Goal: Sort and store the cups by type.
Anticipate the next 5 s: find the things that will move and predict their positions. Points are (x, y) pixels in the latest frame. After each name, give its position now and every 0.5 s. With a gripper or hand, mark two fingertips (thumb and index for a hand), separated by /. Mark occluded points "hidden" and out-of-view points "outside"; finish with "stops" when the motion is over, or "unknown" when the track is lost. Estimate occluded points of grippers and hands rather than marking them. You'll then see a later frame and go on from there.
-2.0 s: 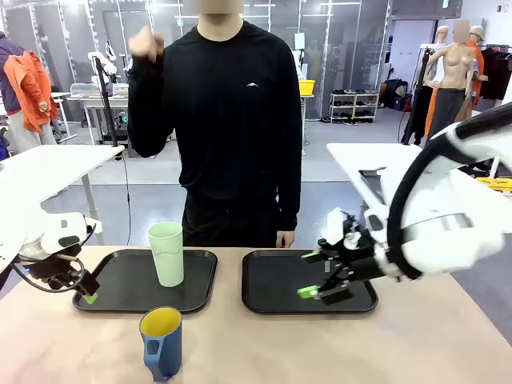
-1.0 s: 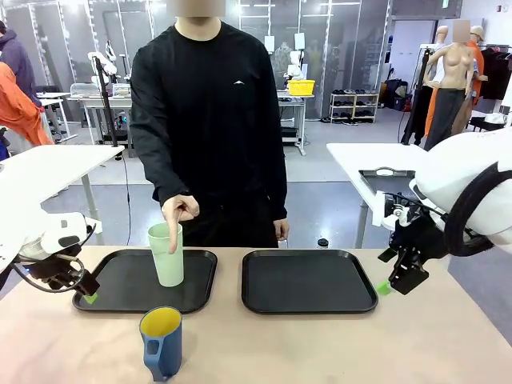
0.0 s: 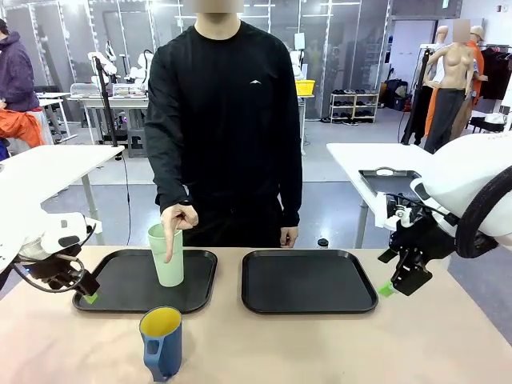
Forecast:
robot's left gripper: (92, 299)/(61, 288) (91, 299)/(61, 287) (82, 293)/(59, 278) (53, 293)/(42, 272) (55, 295)/(44, 275) (38, 305)/(38, 278) (38, 319)/(44, 289) (44, 321)/(50, 291) (52, 319)/(58, 287) (60, 323)/(70, 290) (76, 328)/(89, 294)

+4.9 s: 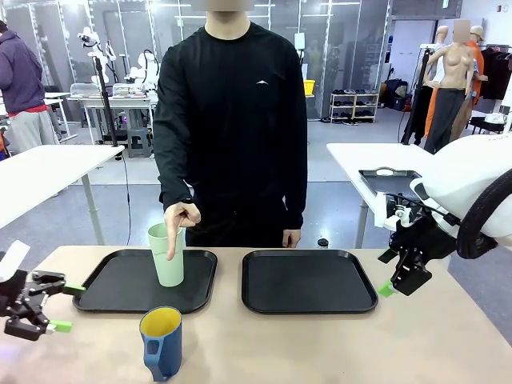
hand on the left: (186, 215)/(169, 259) (187, 216)/(170, 260) (188, 217)/(171, 261) (187, 219)/(169, 263) (186, 221)/(169, 264) (187, 222)/(169, 265) (189, 222)/(171, 265) (189, 222)/(172, 265) (190, 222)/(174, 266) stops
robot's left gripper: (67, 325)/(79, 292) (86, 336)/(103, 301) (95, 318)/(110, 287) (101, 337)/(117, 309) (103, 335)/(120, 306) (128, 323)/(144, 294) (132, 338)/(149, 310) (132, 338)/(149, 310) (132, 338)/(149, 310) (133, 340)/(150, 312) (138, 334)/(157, 304)

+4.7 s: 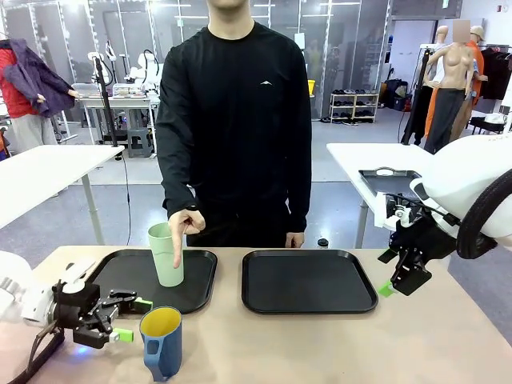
blue mug with yellow interior: (161, 342) (161, 342) (161, 342) (162, 342) (165, 341) (169, 341) (169, 343) (169, 343) (172, 341) (181, 332) (209, 324)
hand on the left: (191, 224)/(175, 268) (191, 224)/(176, 267) (192, 223)/(177, 267) (193, 221)/(178, 265) (193, 221)/(178, 265) (192, 221)/(178, 265) (192, 222)/(178, 266) (191, 222)/(177, 266) (201, 203)/(195, 234) (195, 229)/(191, 234) (183, 231)/(179, 236)
robot's left gripper: (134, 337)/(152, 308) (141, 331)/(161, 300) (140, 346)/(163, 315) (146, 349)/(169, 319) (154, 354)/(178, 324) (163, 353)/(187, 323) (164, 357)/(189, 327) (168, 360)/(193, 331) (180, 353)/(193, 337) (182, 348)/(200, 323) (210, 346)/(225, 320)

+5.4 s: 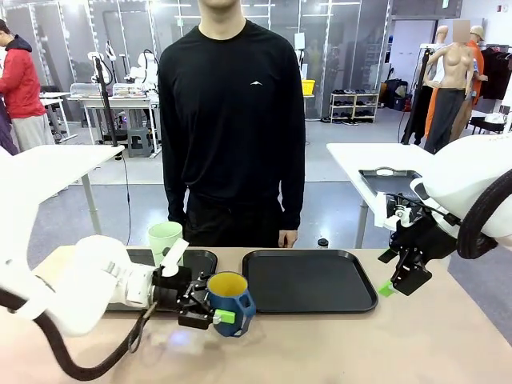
blue mug with yellow interior: (230, 304) (264, 298) (271, 278) (277, 257) (285, 252) (289, 256) (289, 259) (287, 263) (286, 266) stops
robot's left gripper: (234, 320)/(242, 296) (270, 311)/(275, 288) (268, 312)/(273, 289) (288, 268)/(287, 246) (294, 264)/(290, 246) (302, 261)/(294, 244) (300, 265)/(292, 249) (297, 269)/(289, 253) (297, 272)/(289, 256) (297, 274)/(287, 255) (296, 278)/(287, 258)

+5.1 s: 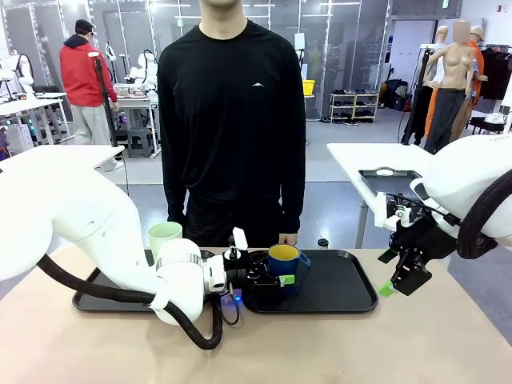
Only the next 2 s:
robot's left gripper: (295, 279)/(286, 259) (286, 289)/(277, 269) (269, 288)/(260, 265) (253, 290)/(243, 267) (253, 291)/(243, 270)

